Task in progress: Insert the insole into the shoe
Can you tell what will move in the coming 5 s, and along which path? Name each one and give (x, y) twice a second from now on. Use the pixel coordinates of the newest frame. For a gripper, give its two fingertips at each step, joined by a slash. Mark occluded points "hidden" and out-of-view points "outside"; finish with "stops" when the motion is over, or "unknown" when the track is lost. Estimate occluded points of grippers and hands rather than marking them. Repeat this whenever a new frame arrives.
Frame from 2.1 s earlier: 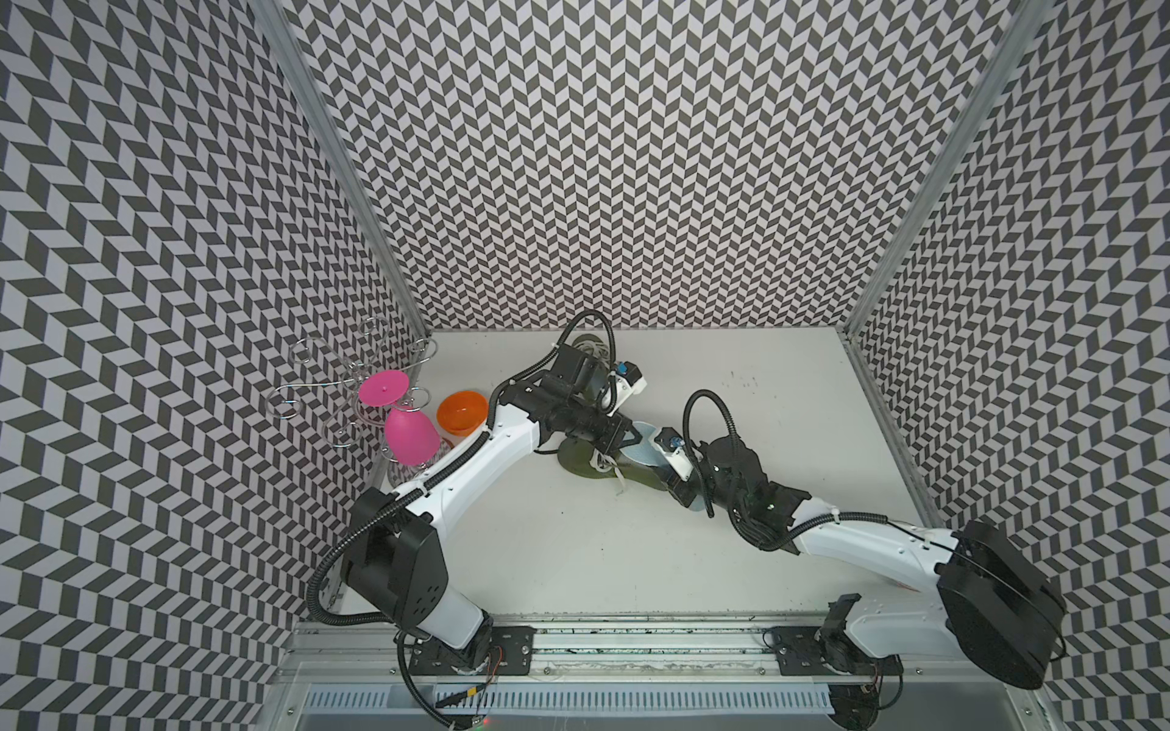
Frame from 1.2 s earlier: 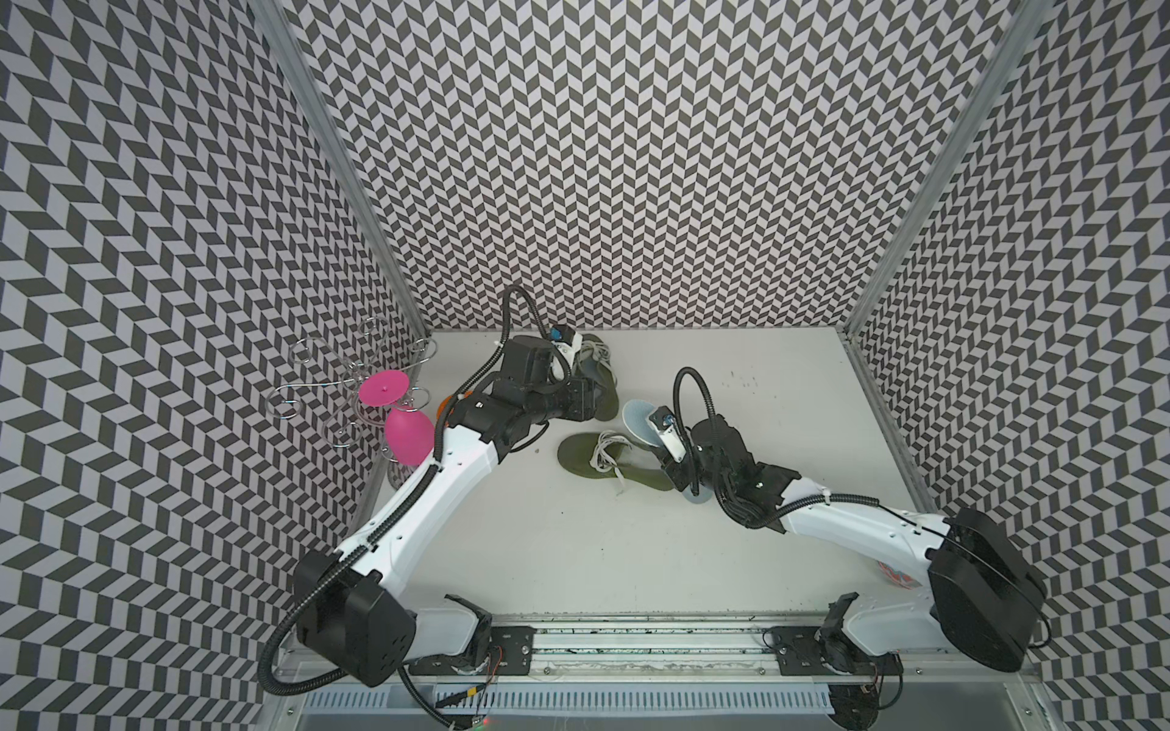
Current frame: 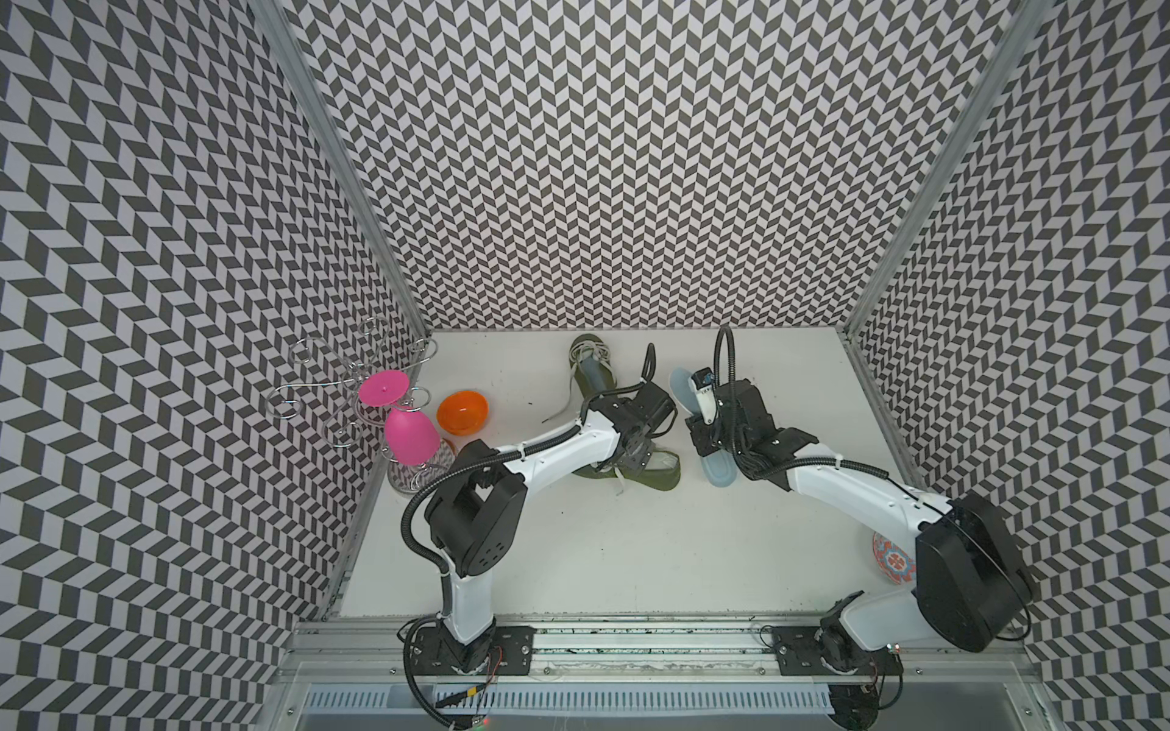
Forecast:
light blue insole: (704, 426) (702, 430) (697, 442) (688, 470) (683, 493) (681, 505) (677, 500) (671, 490) (671, 489) (670, 482) (672, 471)
robot's left gripper: (598, 435)/(633, 455) (596, 438)/(620, 456) (601, 441)/(604, 443) (608, 431)/(609, 432) (616, 433)/(617, 434) (628, 431)/(629, 432) (641, 440)/(643, 441) (636, 439)/(638, 440) stops
robot's right gripper: (687, 422)/(701, 415) (684, 426)/(698, 419) (678, 433)/(691, 426) (671, 468)/(682, 460) (663, 497)/(674, 489) (661, 509)/(671, 502) (654, 493)/(666, 487) (652, 484)/(664, 478) (656, 486)/(668, 480) (652, 476)/(666, 468) (640, 477)/(670, 459)

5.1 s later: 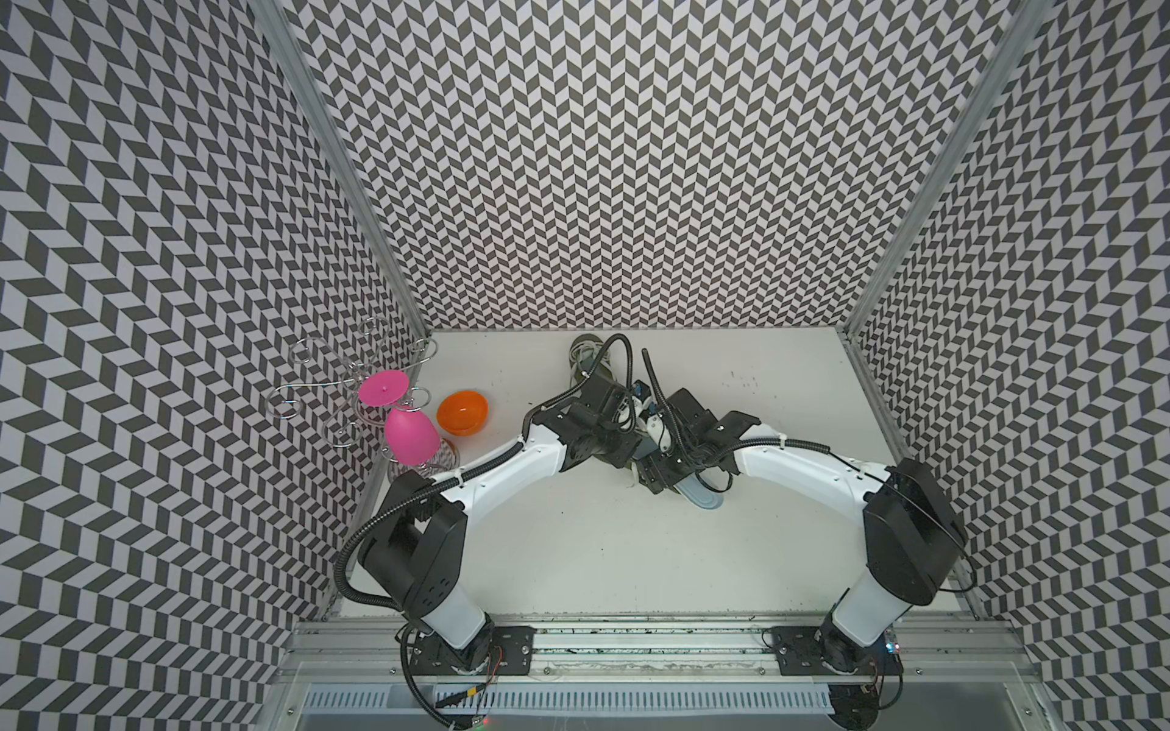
light blue insole: (673, 468) (664, 471) (652, 478) (647, 482) (646, 484) (647, 482) (649, 479) (652, 476) stops
robot's right gripper: (641, 477)/(671, 459) (646, 467)/(678, 449) (666, 481)/(692, 477) (656, 501)/(675, 507) (654, 509)/(665, 515) (660, 507)/(665, 509) (667, 492)/(671, 492) (669, 475)/(673, 475) (674, 469)/(677, 468) (674, 476)/(676, 474) (681, 467)/(683, 466)

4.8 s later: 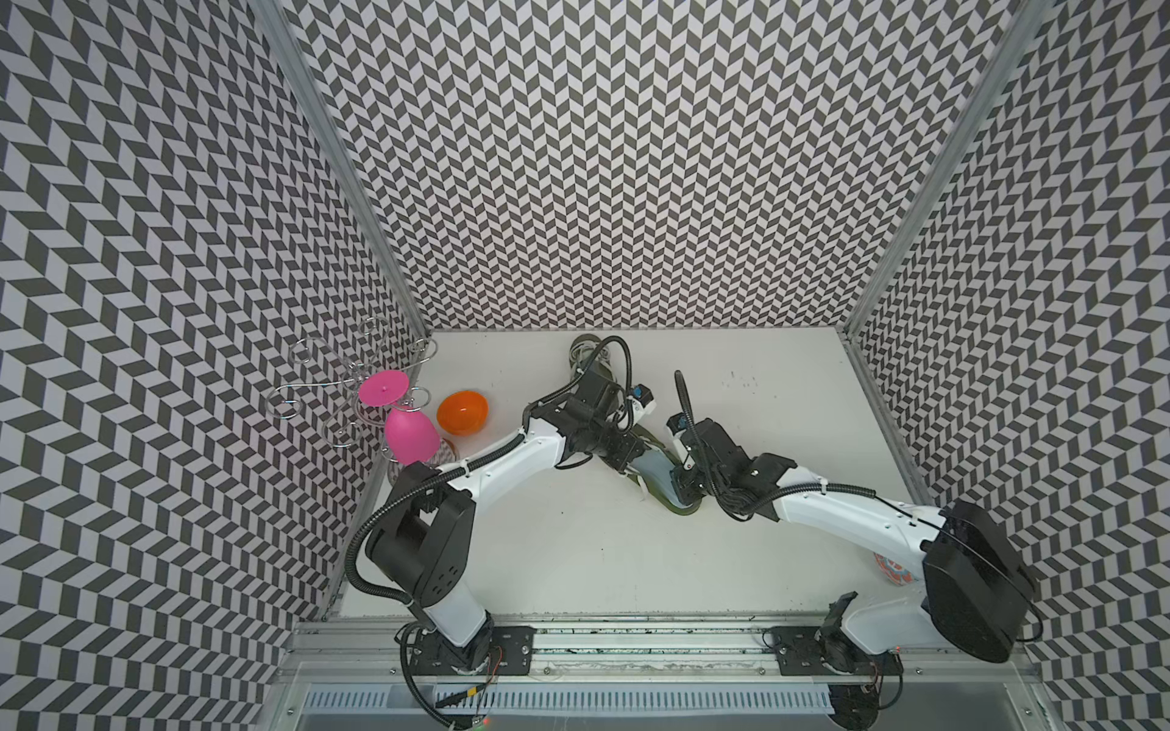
light blue insole: (653, 468) (651, 471) (648, 479) (643, 485) (638, 487) (633, 488) (631, 487) (630, 483) stops
olive green laced shoe: (647, 466) (645, 469) (641, 477) (637, 486) (632, 489) (628, 490) (625, 491) (623, 485) stops
robot's left gripper: (644, 453)/(645, 454) (645, 454)/(647, 455) (642, 457)/(643, 457) (632, 478)/(634, 478) (629, 475)/(631, 475) (625, 472)/(626, 473) (624, 472)/(626, 472) (617, 469)/(618, 469) stops
robot's right gripper: (676, 471)/(678, 470) (683, 467)/(685, 467) (672, 481)/(673, 480) (664, 491)/(665, 491) (659, 495)/(660, 494) (649, 495)/(650, 494) (649, 501)/(651, 500) (634, 487)/(657, 470) (645, 470)/(672, 456) (672, 484)/(698, 473) (654, 481)/(678, 471)

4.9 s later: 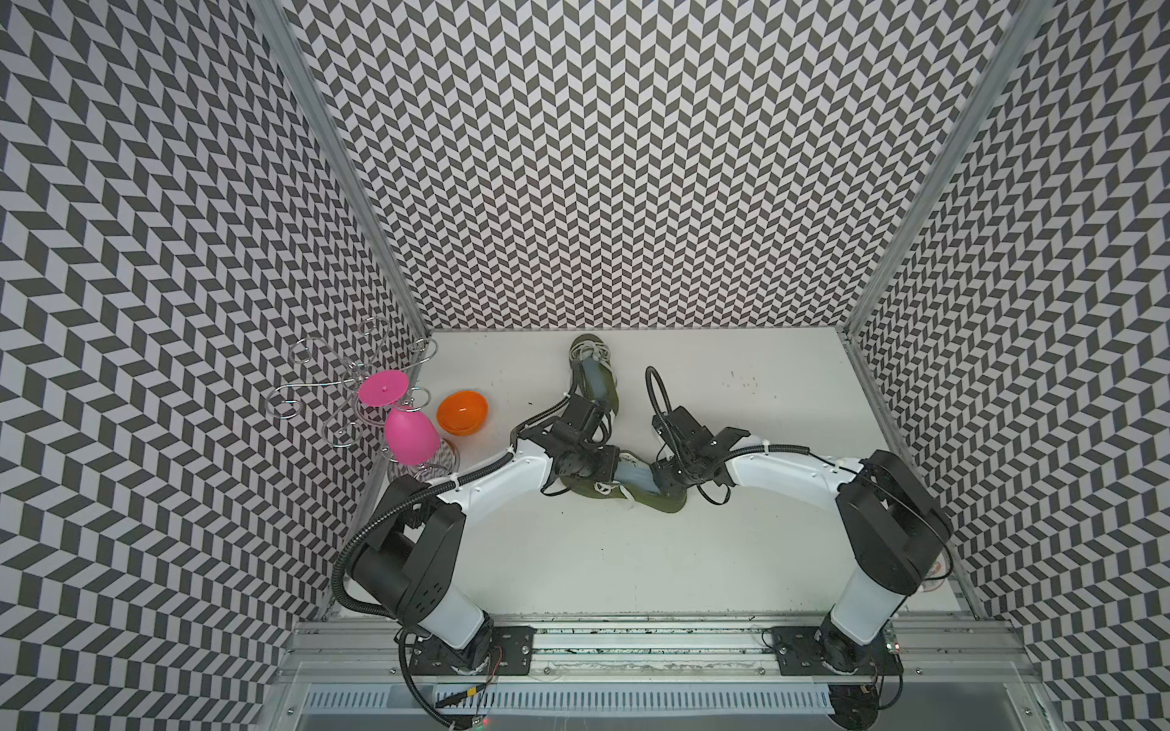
light blue insole: (633, 475) (634, 475) (633, 471) (635, 476) (648, 486) (663, 500) (675, 494) (682, 500) (673, 499) stops
olive green laced shoe: (625, 477) (623, 479) (623, 475) (623, 478) (640, 486) (657, 497) (668, 492) (673, 498) (665, 500) stops
robot's left gripper: (613, 468)/(615, 468) (608, 466)/(609, 466) (602, 460)/(603, 461) (605, 462)/(607, 463) (632, 470)/(634, 471) (648, 472)/(649, 473) (659, 469)/(660, 470) (666, 472)/(669, 474) (653, 439)/(677, 449) (566, 390)/(590, 385) (573, 391)/(596, 385)
robot's right gripper: (656, 481)/(681, 471) (673, 487)/(694, 477) (672, 474)/(685, 470) (673, 484)/(687, 481) (664, 474)/(680, 469) (664, 486)/(686, 477) (674, 498)/(699, 488) (685, 494)/(695, 491) stops

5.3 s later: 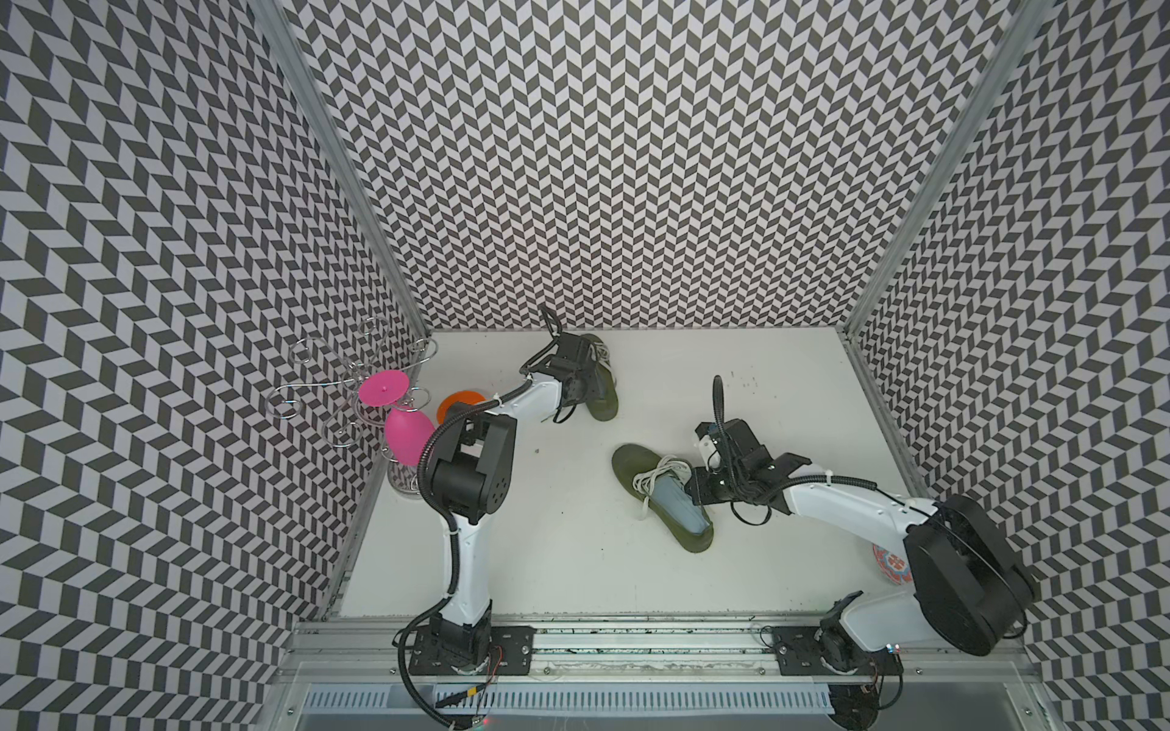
light blue insole: (671, 499) (675, 480) (671, 447) (667, 415) (667, 414) (666, 413) (665, 413) (663, 413) (661, 411) stops
olive green laced shoe: (662, 497) (667, 478) (667, 446) (667, 413) (666, 413) (664, 413) (663, 413) (661, 412) (659, 410) stops
olive green laced shoe: (594, 375) (597, 382) (602, 391) (607, 400) stops
robot's left gripper: (578, 391)/(594, 387) (583, 404)/(588, 403) (604, 411)/(609, 410) (595, 415)/(609, 416) (585, 400)/(609, 398) (586, 404)/(610, 401) (595, 405)/(599, 404) stops
robot's right gripper: (685, 489)/(688, 489) (707, 467)/(708, 467) (695, 433)/(696, 433) (684, 415)/(685, 416) (683, 414)/(684, 415) (682, 414)/(683, 415) (681, 413)/(682, 414) (677, 410)/(678, 410) stops

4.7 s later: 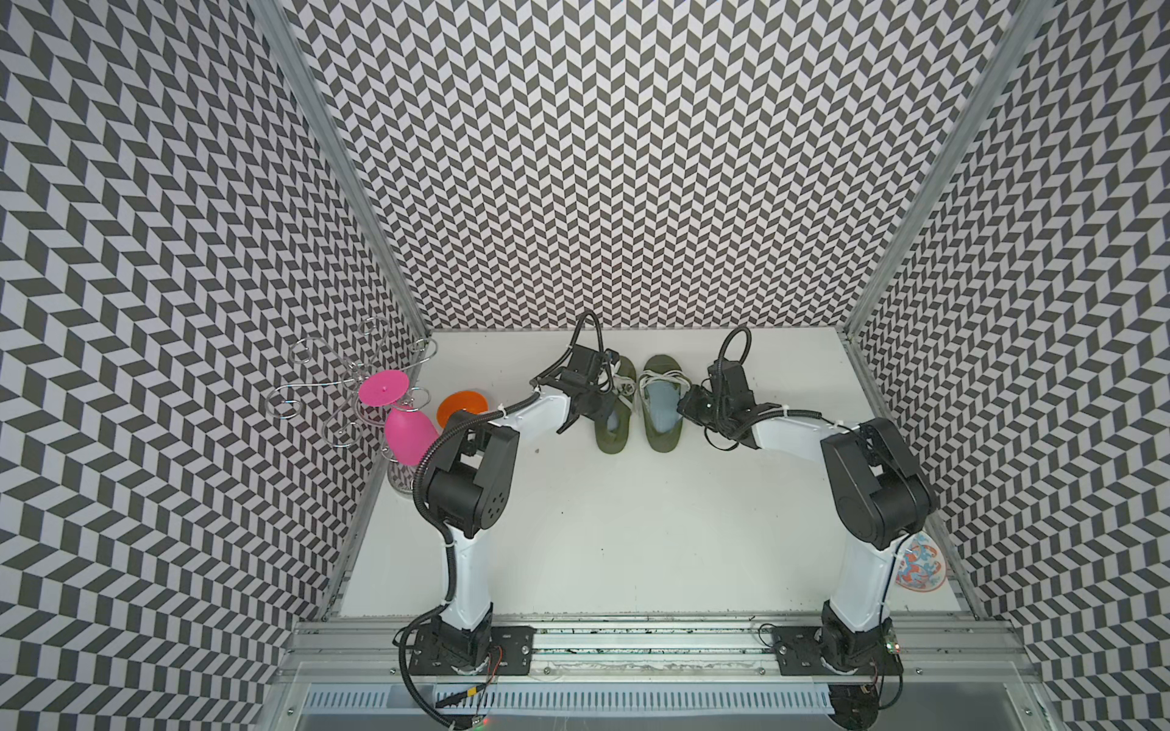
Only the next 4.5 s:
robot's left gripper: (603, 402)/(604, 402) (603, 403)/(604, 403) (596, 383)/(611, 387) (541, 368)/(584, 375) (488, 405)/(531, 408) (481, 422)/(524, 425) stops
robot's right gripper: (678, 403)/(679, 403) (672, 401)/(675, 403) (666, 380)/(684, 389) (720, 385)/(761, 388) (751, 387)/(796, 391) (780, 417)/(826, 425) (778, 419)/(824, 424) (773, 414)/(819, 417) (767, 424)/(813, 423) (762, 417)/(807, 414)

